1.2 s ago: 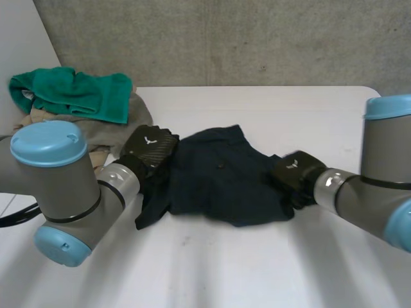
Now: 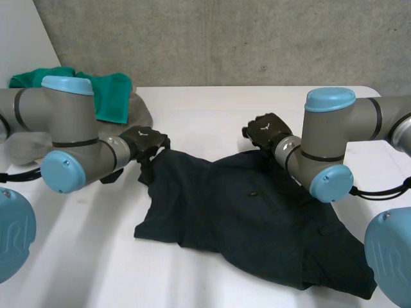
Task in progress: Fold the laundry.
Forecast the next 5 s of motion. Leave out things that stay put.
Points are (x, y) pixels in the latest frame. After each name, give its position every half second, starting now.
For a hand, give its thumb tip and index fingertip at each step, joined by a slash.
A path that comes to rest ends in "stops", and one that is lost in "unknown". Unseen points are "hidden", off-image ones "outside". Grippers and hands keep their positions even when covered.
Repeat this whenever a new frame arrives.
dark navy shorts: (252, 216) (230, 126) (209, 37) (215, 93) (222, 150) (229, 207) (228, 205) (227, 204) (229, 206) (235, 214) (241, 221)
left black-gloved robot hand: (161, 154)/(168, 147) (152, 92)/(155, 79) (143, 30)/(142, 12) (157, 71)/(159, 54) (171, 111)/(177, 96) (186, 151)/(195, 139) (178, 153)/(188, 140) (171, 154)/(181, 142) (167, 176)/(177, 163) (169, 228)/(179, 215) (171, 269)/(180, 256)
right black-gloved robot hand: (259, 150)/(249, 139) (277, 89)/(270, 74) (295, 28)/(291, 9) (298, 95)/(292, 78) (302, 162)/(294, 147) (306, 230)/(295, 216) (306, 227)/(296, 212) (307, 224)/(296, 208) (310, 230)/(299, 214) (319, 251)/(308, 236) (326, 267)/(315, 254)

